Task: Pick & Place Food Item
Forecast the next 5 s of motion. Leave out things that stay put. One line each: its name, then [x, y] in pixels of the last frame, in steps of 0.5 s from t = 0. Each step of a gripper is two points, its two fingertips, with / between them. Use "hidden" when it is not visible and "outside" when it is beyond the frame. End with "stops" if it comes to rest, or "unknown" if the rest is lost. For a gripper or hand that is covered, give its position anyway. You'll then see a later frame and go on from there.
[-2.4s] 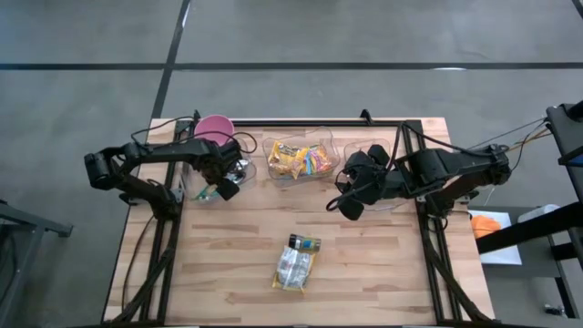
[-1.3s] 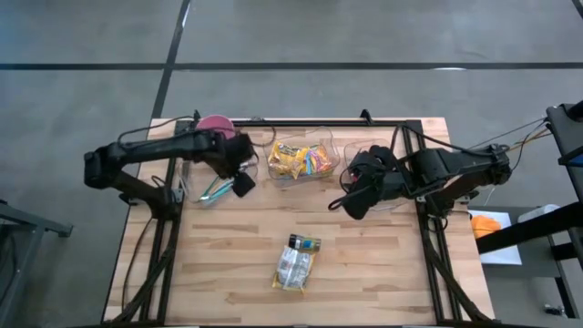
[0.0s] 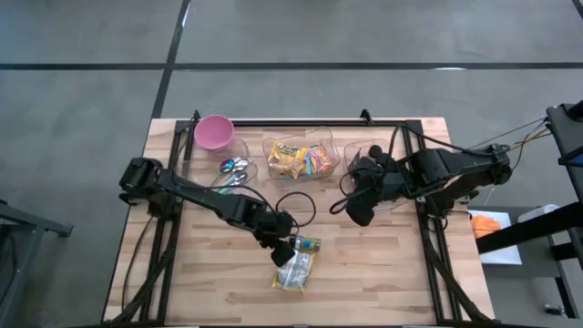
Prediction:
yellow and silver snack bag: [294, 269] [294, 269] [294, 269] [295, 270] [294, 272] [288, 271] [283, 248] [281, 213] [285, 176] [285, 150] [292, 152]
robot's left gripper: [281, 247]/[287, 256] [279, 246]/[286, 256] [279, 246]/[289, 258] [284, 250]/[292, 261] [286, 256]/[288, 258] [284, 257]/[284, 257] [274, 239]/[274, 239] [273, 202]/[273, 202] [276, 166]/[276, 166] [273, 140]/[273, 140] [283, 142]/[283, 142]

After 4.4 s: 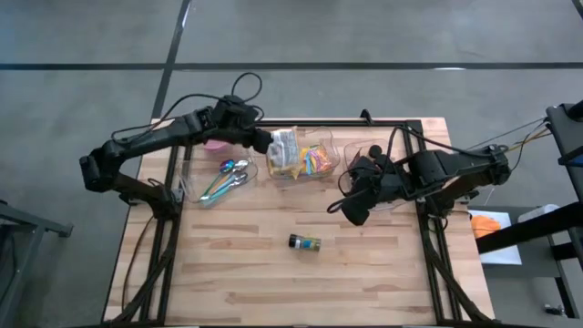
robot's left gripper: [273, 141]/[273, 141] [282, 142]/[282, 142] [279, 147]/[279, 147] [272, 149]/[272, 149] [270, 150]/[271, 151] [270, 150]/[271, 151] [266, 147]/[277, 152] [270, 136]/[282, 141] [268, 143]/[277, 150] [253, 164]/[259, 173] [236, 177]/[240, 184]
robot's right gripper: [345, 195]/[352, 185] [344, 192]/[351, 183] [344, 193]/[351, 183] [344, 193]/[351, 183] [344, 193]/[351, 183] [344, 193]/[351, 183] [344, 193]/[351, 183] [344, 193]/[351, 183] [335, 207]/[340, 196] [313, 236]/[315, 221] [296, 245]/[301, 223]

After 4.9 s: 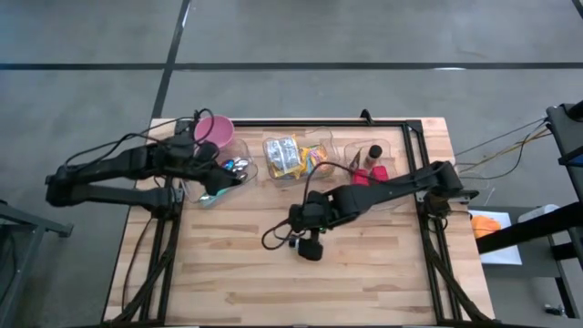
spice jar with blue label: [304, 243] [304, 243] [304, 243] [305, 243] [304, 243] [299, 241] hidden hidden [316, 175] [334, 171] [346, 171]
robot's left gripper: [237, 175]/[242, 182] [233, 183]/[234, 192] [227, 187]/[226, 198] [225, 188]/[224, 199] [225, 188]/[223, 200] [225, 188]/[223, 200] [229, 170]/[226, 183] [261, 172]/[254, 184] [297, 184]/[288, 199] [300, 183]/[291, 198] [303, 177]/[297, 191]
robot's right gripper: [301, 243]/[305, 221] [288, 250]/[293, 228] [288, 247]/[291, 230] [293, 250]/[295, 235] [295, 248]/[297, 235] [288, 245]/[291, 234] [278, 216]/[288, 206] [298, 180]/[310, 171] [306, 182]/[317, 172] [326, 157]/[331, 145] [340, 163]/[342, 153]

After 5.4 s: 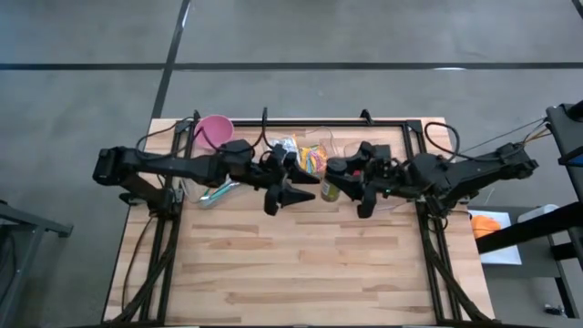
spice jar with blue label: [332, 180] [326, 184] [320, 187] [315, 189] [313, 190] [310, 194] [303, 202] [296, 209] stops
robot's left gripper: [319, 183]/[315, 199] [320, 184]/[314, 202] [321, 182]/[314, 205] [322, 191]/[315, 210] [320, 199]/[316, 209] [317, 202]/[314, 211] [298, 219]/[294, 227] [293, 220]/[289, 228] stops
robot's right gripper: [326, 174]/[327, 162] [318, 177]/[319, 165] [312, 181]/[312, 169] [308, 183]/[308, 171] [306, 186]/[305, 174] [307, 189]/[306, 173] [335, 188]/[338, 174] [317, 209]/[319, 193] [299, 216]/[302, 200] [295, 219]/[298, 203] [296, 216]/[299, 205]

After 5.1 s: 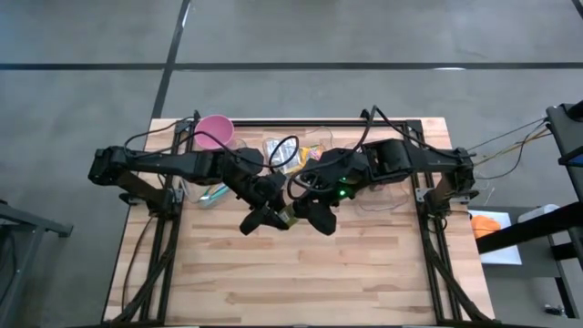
spice jar with blue label: [293, 212] [326, 199] [359, 186] [379, 179] hidden hidden hidden hidden hidden hidden hidden
robot's left gripper: [292, 219]/[288, 228] [294, 207]/[288, 225] [279, 185]/[275, 204] [273, 179]/[269, 198] [273, 176]/[270, 194] stops
robot's right gripper: [297, 217]/[299, 205] [317, 209]/[320, 197] [360, 185]/[367, 176] [385, 182]/[394, 177] [372, 187]/[382, 182] [370, 193]/[379, 188] [366, 197]/[376, 193] [365, 197]/[375, 193] [365, 201]/[374, 196] [358, 199]/[370, 191] [360, 197]/[372, 189]

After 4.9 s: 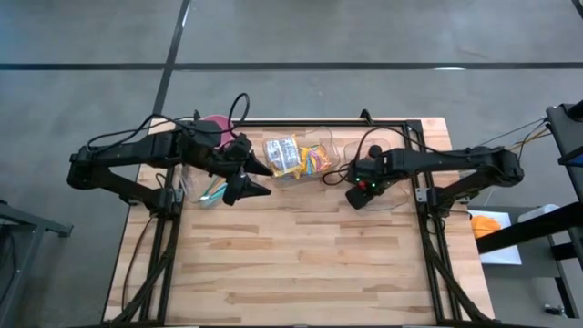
robot's left gripper: [272, 174]/[270, 193] [269, 168]/[267, 185] [266, 162]/[266, 178] [259, 152]/[260, 168] [257, 150]/[258, 168] [238, 144]/[241, 162] [241, 163]/[246, 181] [240, 173]/[243, 191] [238, 179]/[239, 197] [231, 180]/[232, 199] [231, 191]/[228, 210]
robot's right gripper: [359, 198]/[371, 190] [362, 189]/[374, 182] [367, 189]/[379, 182] [360, 178]/[366, 169] [391, 160]/[387, 146] [417, 189]/[404, 171] [413, 209]/[400, 193] [397, 218]/[384, 203] [394, 220]/[382, 205] [387, 224]/[375, 210] [385, 225]/[374, 209]

